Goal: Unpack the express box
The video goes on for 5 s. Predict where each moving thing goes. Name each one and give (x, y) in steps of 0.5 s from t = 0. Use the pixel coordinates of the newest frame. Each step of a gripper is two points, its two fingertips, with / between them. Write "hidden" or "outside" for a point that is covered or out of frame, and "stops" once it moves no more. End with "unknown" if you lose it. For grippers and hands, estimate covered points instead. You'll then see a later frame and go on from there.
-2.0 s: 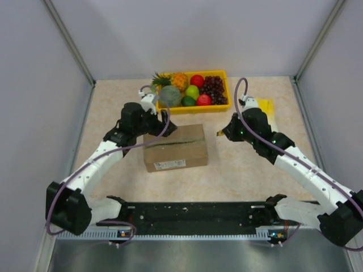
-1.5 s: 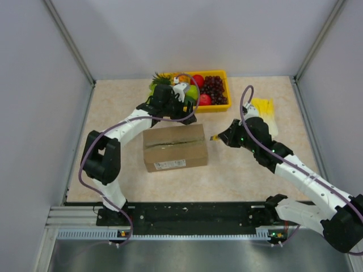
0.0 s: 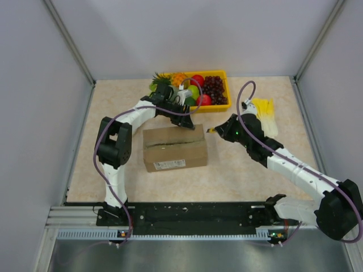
yellow utility knife: (220, 130) (217, 131) (215, 131) (213, 131) (212, 132) (211, 133) (211, 136) (212, 141) (213, 149) (217, 150) (216, 140)
robot's right gripper: (217, 128)/(218, 129) (215, 131)/(216, 131) (213, 131)/(214, 131) (210, 132)/(211, 132) (209, 131)/(210, 131) (207, 133)/(208, 133) (207, 136)/(208, 136) (208, 140)/(209, 140) (209, 145)/(210, 145) (215, 158)/(216, 158) (214, 139)/(215, 139)

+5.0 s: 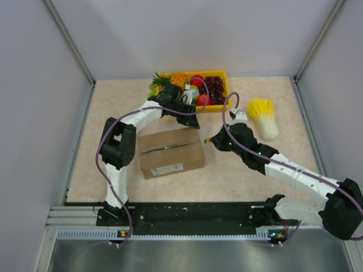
yellow utility knife: (216, 140) (214, 137) (213, 135) (214, 135) (213, 136) (213, 139) (214, 143) (216, 150) (223, 151) (214, 128) (205, 120)
robot's left gripper: (196, 127)/(199, 128) (196, 127)/(199, 128) (196, 127)/(199, 128) (196, 127)/(199, 128) (196, 127)/(198, 128) (196, 127)/(198, 128) (196, 128)/(198, 129) (196, 128)/(198, 129) (194, 126)/(198, 127) (185, 119)/(190, 121) (184, 169)/(187, 171)
robot's right gripper: (213, 138)/(214, 138) (211, 133)/(212, 133) (209, 134)/(210, 134) (211, 134)/(212, 134) (209, 134)/(210, 134) (209, 138)/(210, 138) (211, 142)/(211, 142) (212, 146)/(212, 146) (220, 153)/(221, 153) (216, 125)/(218, 126) (193, 118)/(194, 118)

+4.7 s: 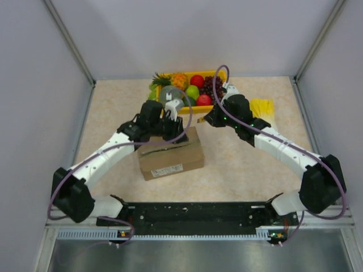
brown cardboard box: (171, 153) (170, 152) (170, 150) (175, 147) (178, 146) (179, 147) (180, 149) (180, 149) (182, 149) (178, 152) (176, 154)
yellow utility knife: (209, 118) (203, 121) (203, 129) (208, 137) (205, 132) (201, 140) (209, 139) (216, 122) (215, 124) (214, 139) (219, 142)
robot's left gripper: (185, 137)/(189, 139) (181, 176)/(183, 178) (159, 166)/(162, 166) (153, 156)/(156, 155) (148, 146)/(153, 144) (158, 138)/(163, 136) (164, 126)/(169, 124) (140, 142)/(153, 136) (150, 156)/(160, 151) (144, 143)/(154, 139) (145, 124)/(158, 121)
robot's right gripper: (206, 117)/(207, 117) (193, 122)/(194, 122) (199, 131)/(200, 131) (203, 145)/(204, 145) (204, 123)/(205, 123) (200, 142)/(202, 142) (204, 147)/(205, 146) (221, 114)/(222, 114) (211, 125)/(212, 125) (211, 143)/(212, 143) (218, 140)/(220, 140)

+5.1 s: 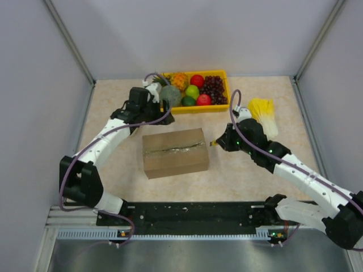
robot's left gripper: (161, 120)/(174, 120) (193, 121)/(203, 125) (193, 126)/(200, 130) (195, 127)/(199, 130) (195, 128)/(199, 130) (195, 128)/(199, 130) (196, 128)/(199, 130) (195, 127)/(198, 129) (192, 126)/(199, 129) stops

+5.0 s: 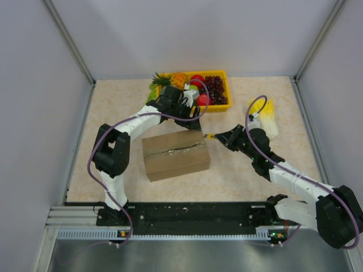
yellow utility knife: (219, 137) (220, 137) (220, 138) (220, 137) (219, 137) (219, 139) (219, 142) (221, 143) (221, 144) (221, 154) (221, 162)
robot's left gripper: (191, 124)/(201, 129) (192, 124)/(201, 128) (191, 125)/(200, 129) (192, 125)/(201, 129) (194, 126)/(201, 129) (196, 128)/(200, 130) stops
robot's right gripper: (217, 135)/(218, 136) (219, 135)/(220, 135) (218, 136)/(219, 137) (219, 135)/(219, 135) (217, 136)/(218, 137) (216, 140)/(216, 140) (217, 141)/(218, 141) (218, 143)/(219, 143) (218, 145)/(219, 145) (218, 155)/(219, 155) (219, 164)/(220, 164)

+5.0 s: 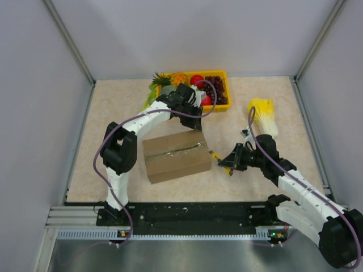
yellow utility knife: (221, 163) (232, 151) (243, 152) stops
robot's left gripper: (196, 129)/(200, 130) (191, 126)/(200, 129) (179, 115)/(192, 119) (180, 155)/(188, 160) (186, 184)/(189, 186) (163, 176)/(166, 176) (155, 167)/(159, 166) (148, 149)/(159, 146) (157, 157)/(170, 156) (156, 159)/(167, 158) (159, 160)/(166, 159)
robot's right gripper: (219, 164)/(220, 164) (230, 154)/(231, 154) (244, 149)/(245, 149) (238, 147)/(251, 151) (220, 115)/(223, 115) (193, 129)/(193, 129) (200, 157)/(201, 157) (198, 143)/(211, 141) (185, 160)/(199, 153) (186, 164)/(200, 156) (182, 159)/(197, 150)

